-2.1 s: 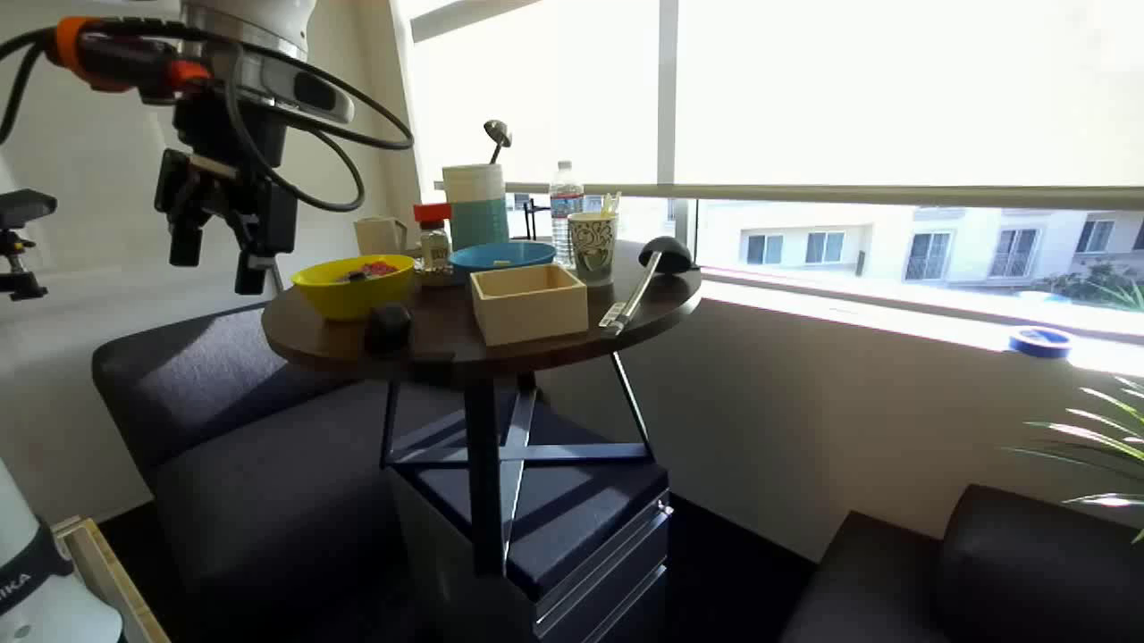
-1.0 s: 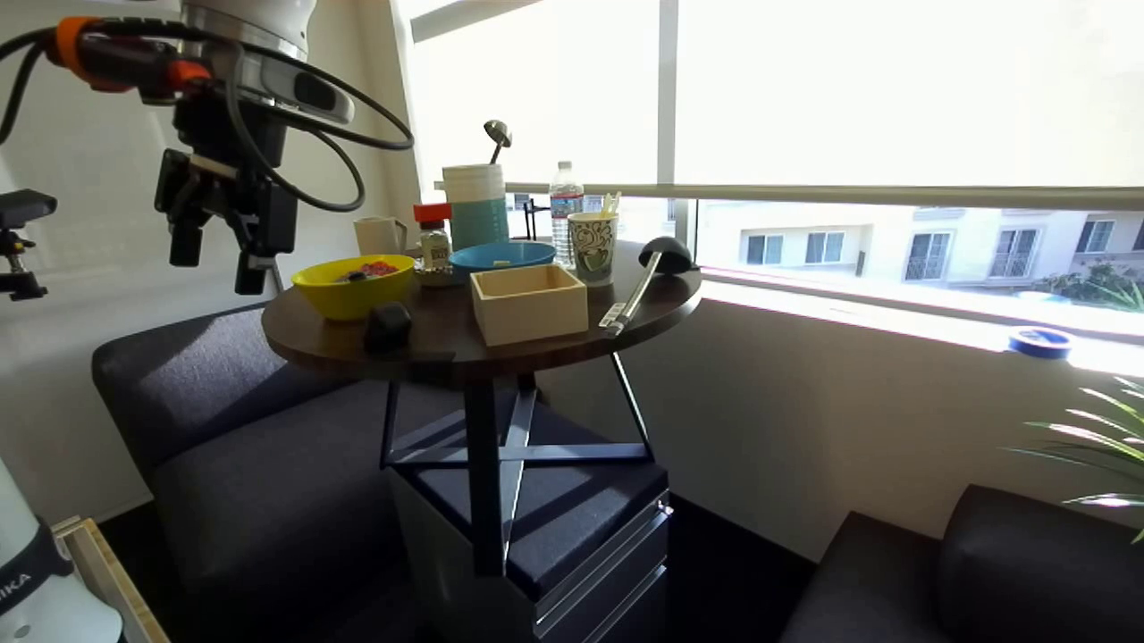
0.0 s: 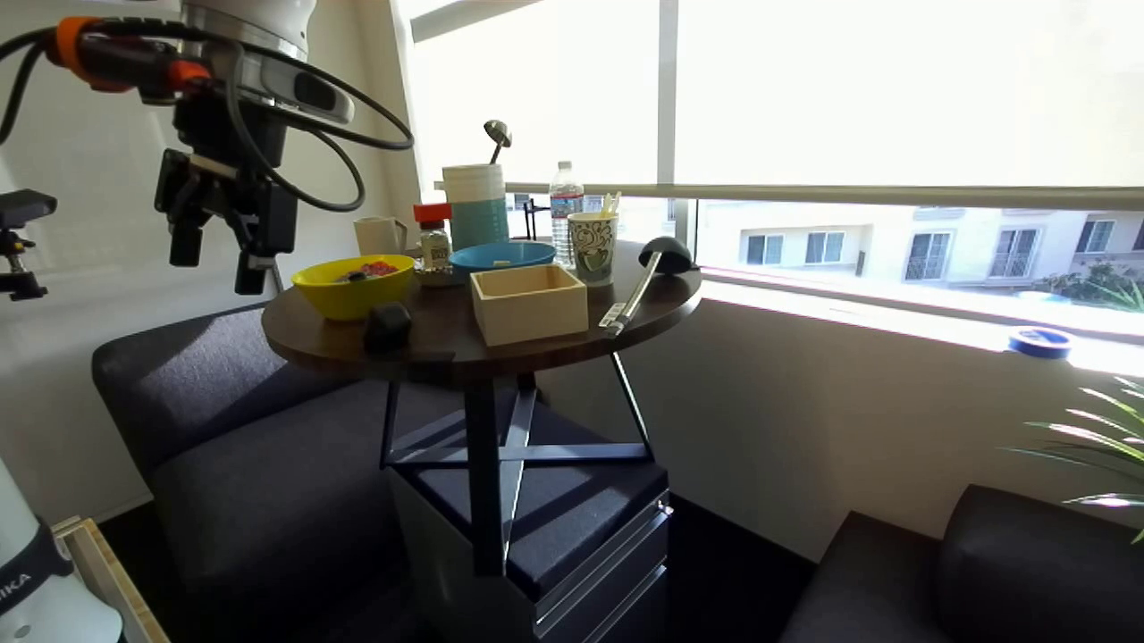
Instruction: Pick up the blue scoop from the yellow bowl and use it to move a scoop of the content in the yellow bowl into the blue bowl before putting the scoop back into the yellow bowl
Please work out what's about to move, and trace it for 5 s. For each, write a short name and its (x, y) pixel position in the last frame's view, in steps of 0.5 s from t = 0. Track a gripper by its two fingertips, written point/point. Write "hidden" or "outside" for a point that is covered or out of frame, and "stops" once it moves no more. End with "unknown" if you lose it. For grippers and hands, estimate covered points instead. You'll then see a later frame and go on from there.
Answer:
gripper: (248, 292)/(190, 267) (248, 292)/(190, 267) (248, 292)/(190, 267) (248, 292)/(190, 267) (244, 242)/(179, 215) (269, 212)/(213, 195) (270, 213)/(214, 195) (320, 221)/(267, 219) (355, 232)/(288, 234) (386, 251)/(319, 249) (399, 276)/(330, 267)

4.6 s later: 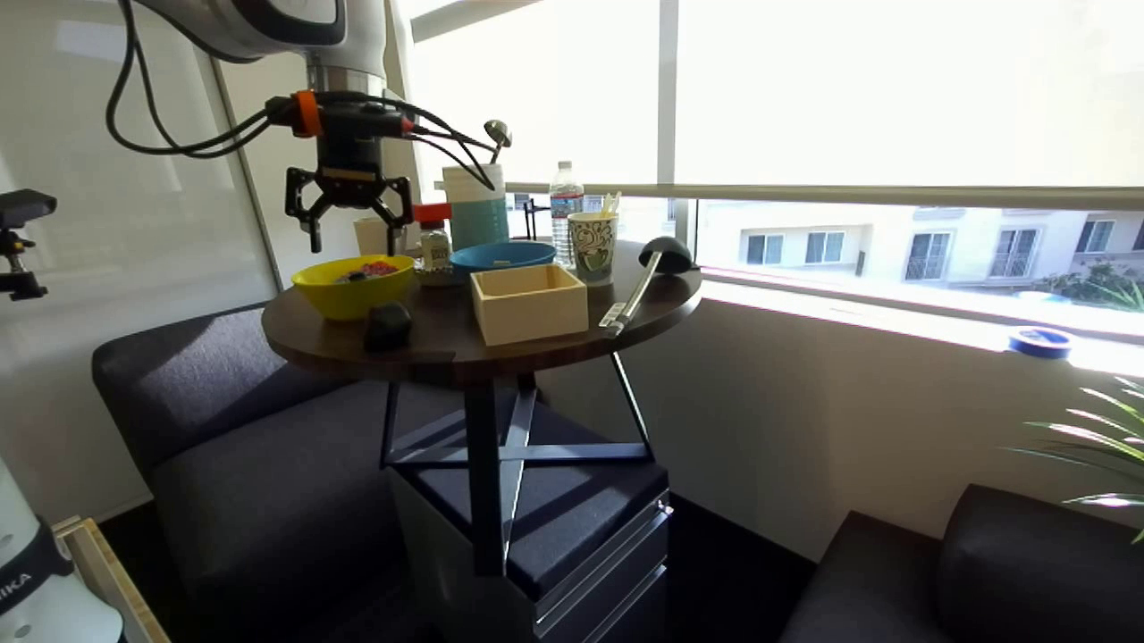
blue scoop: (357, 280) (357, 280) (361, 280) (362, 280) (360, 279) (355, 269) (362, 249) (360, 260) (357, 273) (351, 270) (354, 262)
gripper: (389, 255)/(321, 252) (396, 281)/(329, 271) (366, 295)/(329, 286) (355, 284)/(345, 282) (357, 282)/(336, 277) (343, 276)/(337, 274) (339, 246)/(333, 245) (349, 253)/(345, 253) (329, 267)/(324, 267) (321, 267)/(317, 266) (319, 261)/(315, 259)

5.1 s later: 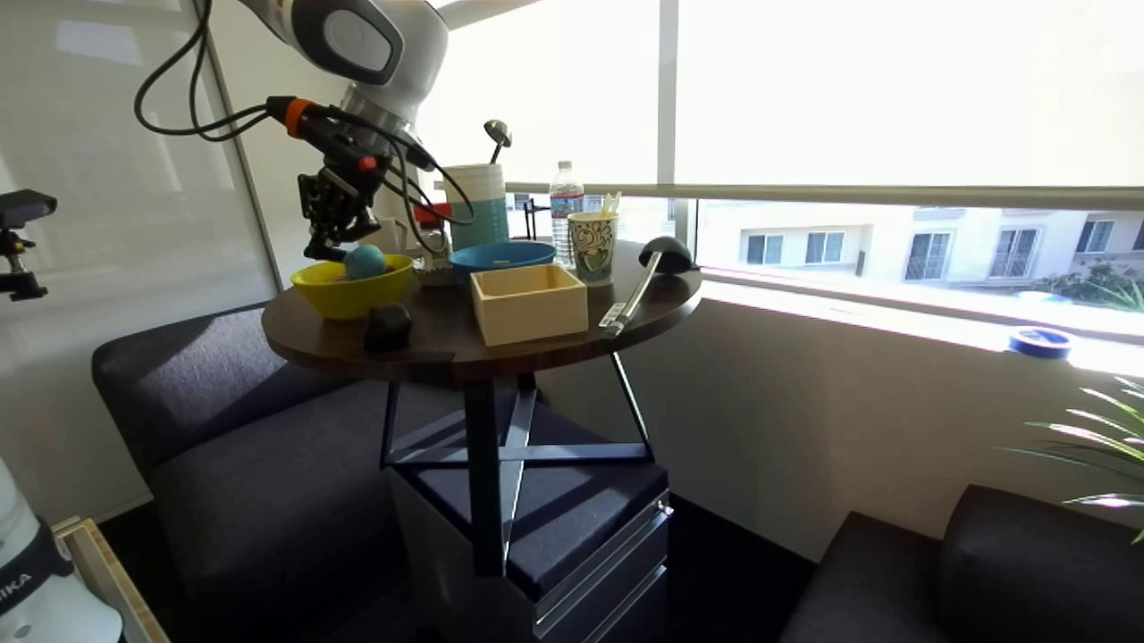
blue scoop: (354, 261) (363, 252) (370, 234) (380, 210) (393, 191) (414, 177) (462, 180) (479, 192) (496, 204) (508, 212) (511, 207)
gripper: (319, 259)/(315, 257) (322, 256)/(318, 253) (314, 246)/(311, 241) (325, 220)/(322, 215) (352, 192)/(349, 187) (359, 192)/(355, 187) (420, 199)/(417, 195) (470, 234)/(466, 232) (481, 240)/(476, 239) (477, 227)/(472, 227) (486, 225)/(482, 226)

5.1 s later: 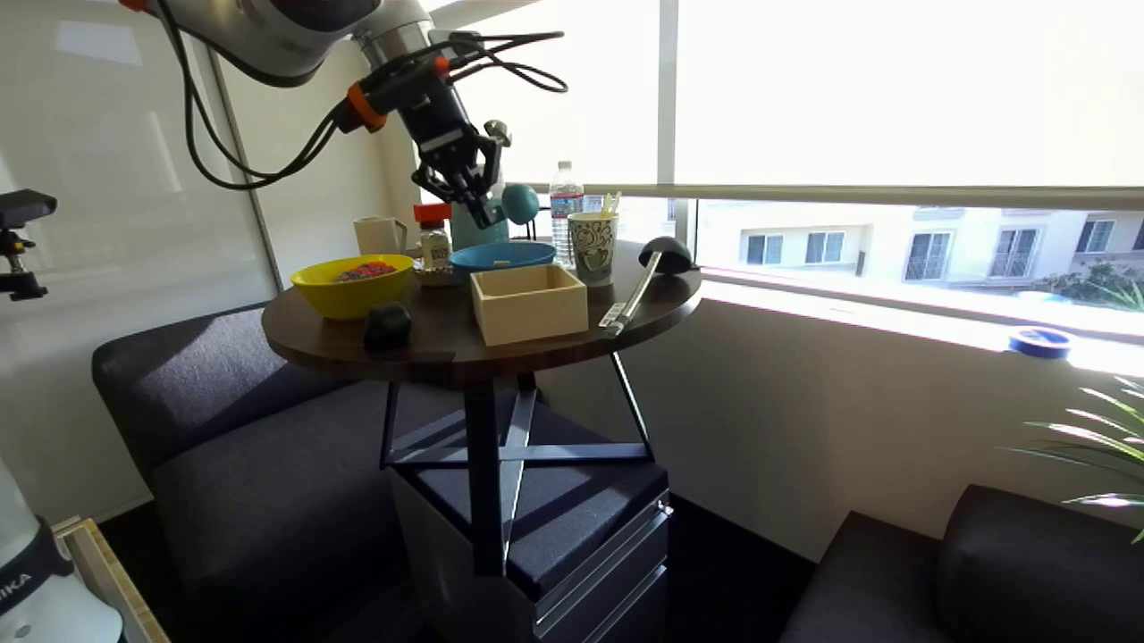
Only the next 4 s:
blue scoop: (513, 205) (515, 202) (482, 209) (421, 197) (343, 207) (332, 256) (330, 266) (329, 276) (327, 284)
gripper: (489, 223)/(485, 225) (495, 219)/(491, 221) (455, 231)/(450, 232) (384, 212)/(379, 210) (291, 212)/(287, 208) (289, 253)/(285, 249) (305, 276)/(296, 263) (358, 260)/(325, 231) (407, 207)/(359, 185)

